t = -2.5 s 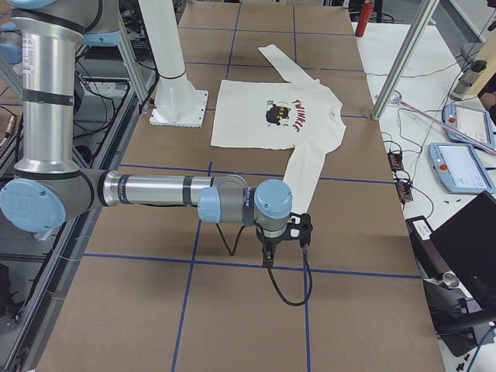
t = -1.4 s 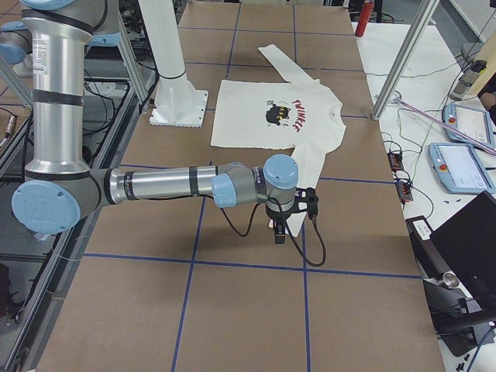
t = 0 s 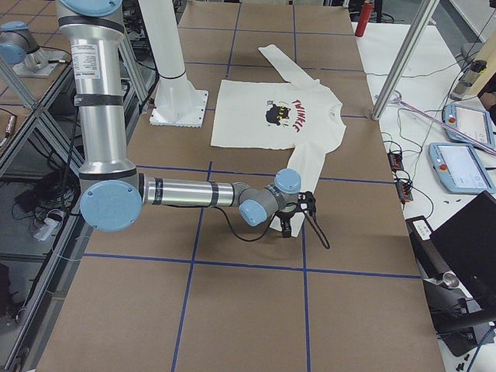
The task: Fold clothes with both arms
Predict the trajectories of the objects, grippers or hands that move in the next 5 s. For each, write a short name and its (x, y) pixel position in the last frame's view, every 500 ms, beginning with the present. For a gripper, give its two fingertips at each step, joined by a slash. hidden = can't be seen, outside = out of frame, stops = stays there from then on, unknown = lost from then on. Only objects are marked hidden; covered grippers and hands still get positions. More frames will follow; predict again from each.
white long-sleeve shirt: (284, 122) (284, 122) (284, 122) (284, 122) (284, 122) (284, 121) (284, 118) (282, 115) (280, 113) stops
robot's right gripper: (281, 214)/(285, 234) (280, 215)/(283, 236) (279, 219)/(282, 240) (281, 222)/(283, 237) (286, 226)/(286, 227) (290, 214)/(290, 214) (306, 157)/(306, 158) (319, 107)/(319, 107) (320, 72)/(320, 72) (306, 75)/(306, 76) (302, 68)/(302, 70)

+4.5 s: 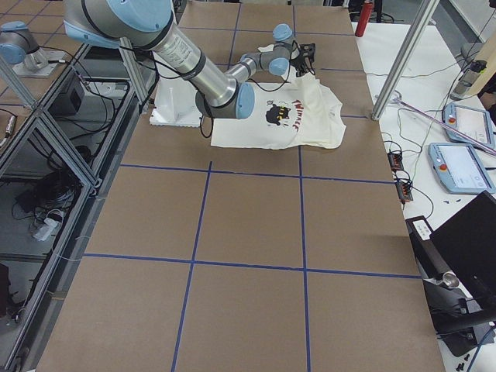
robot's left gripper: outside/(289, 5) outside/(289, 5) outside/(289, 6) (292, 11)/(291, 16) (278, 30)/(280, 36) (269, 41)/(273, 47) (267, 42)/(271, 49) (266, 44)/(269, 50) (267, 47)/(269, 50) (268, 49)/(268, 49) (274, 44)/(274, 44)
robot's right gripper: (306, 75)/(306, 75) (302, 68)/(302, 70) (302, 59)/(302, 72) (305, 71)/(304, 85) (312, 101)/(313, 116) (315, 117)/(317, 133) (314, 118)/(316, 134) (314, 117)/(316, 134) (314, 117)/(316, 133) (314, 118)/(316, 134) (304, 135)/(305, 152)

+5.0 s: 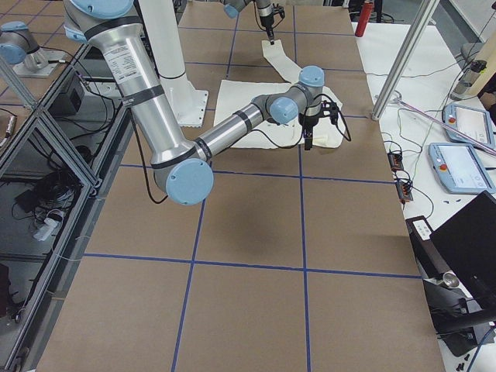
robot's left gripper: (272, 45)/(272, 45) (299, 40)/(299, 40) (314, 55)/(314, 55) (316, 86)/(317, 87) (315, 105)/(315, 105) (309, 118)/(312, 120) (309, 108)/(313, 114) (291, 82)/(292, 89) (274, 56)/(272, 62) (271, 52)/(268, 58) (269, 51)/(267, 57)
robot's right gripper: (306, 133)/(307, 149) (289, 155)/(288, 172) (284, 163)/(283, 181) (284, 163)/(283, 181) (285, 165)/(284, 183) (286, 164)/(285, 182) (289, 156)/(288, 173) (274, 136)/(272, 152) (248, 125)/(244, 140) (227, 134)/(222, 149) (220, 136)/(214, 150)

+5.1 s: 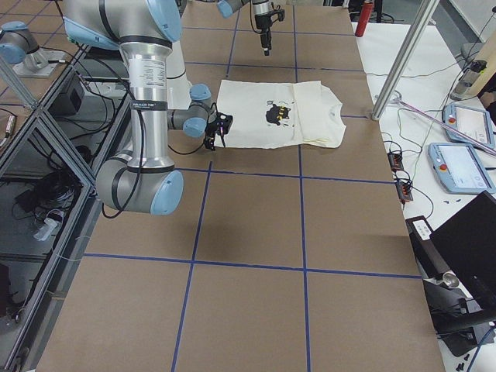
robot's left gripper: (269, 51)/(267, 56) (269, 51)/(267, 56) (264, 54)/(263, 60) (237, 70)/(239, 77) (221, 75)/(223, 83) (219, 76)/(221, 85) (220, 77)/(222, 85) (222, 78)/(223, 86) stops
robot's right gripper: (219, 136)/(213, 150) (217, 143)/(215, 147) (217, 140)/(216, 140) (216, 135)/(216, 136) (217, 133)/(217, 133) (217, 132)/(217, 132) (218, 133)/(218, 133) stops

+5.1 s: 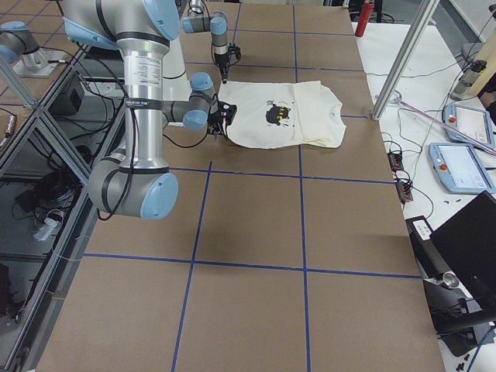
white long-sleeve shirt: (278, 114) (279, 114) (279, 114) (273, 113) (266, 111) (258, 109) (264, 110) (271, 111) (276, 112) (281, 112) (282, 112)
robot's left gripper: (224, 81)/(225, 84) (224, 82)/(224, 84) (225, 82)/(225, 82) (221, 69)/(221, 69) (210, 58)/(210, 58) (203, 55)/(203, 55) (221, 54)/(221, 54) (246, 55)/(246, 55) (262, 54)/(262, 54) (281, 59)/(281, 59) (290, 70)/(290, 70)
robot's right gripper: (221, 134)/(221, 134) (221, 134)/(221, 134) (221, 134)/(221, 134) (220, 130)/(220, 130) (200, 115)/(200, 116) (201, 107)/(201, 107) (229, 112)/(229, 113) (259, 121)/(259, 122) (280, 120)/(280, 121) (303, 124)/(303, 125) (308, 131)/(307, 131)

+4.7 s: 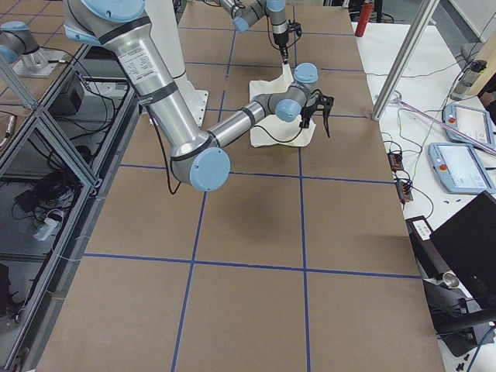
white long-sleeve shirt: (282, 112) (282, 113) (282, 113) (282, 113) (282, 113) (282, 113) (282, 113) (279, 115) (272, 118) (257, 124) (241, 130)
robot's left gripper: (285, 63)/(285, 64) (292, 73)/(293, 73) (294, 74)/(294, 75) (295, 67)/(298, 72) (290, 58)/(295, 66) (289, 56)/(294, 64) (289, 56)/(294, 64) (289, 56)/(294, 63) (288, 57)/(292, 64) (280, 62)/(285, 70) (264, 69)/(268, 76)
robot's right gripper: (306, 127)/(306, 127) (307, 132)/(307, 132) (305, 133)/(304, 135) (300, 123)/(296, 136) (268, 130)/(263, 145) (254, 136)/(250, 151) (251, 139)/(248, 151) (251, 144)/(251, 145) (233, 143)/(233, 144) (187, 141)/(187, 142) (190, 132)/(185, 141)

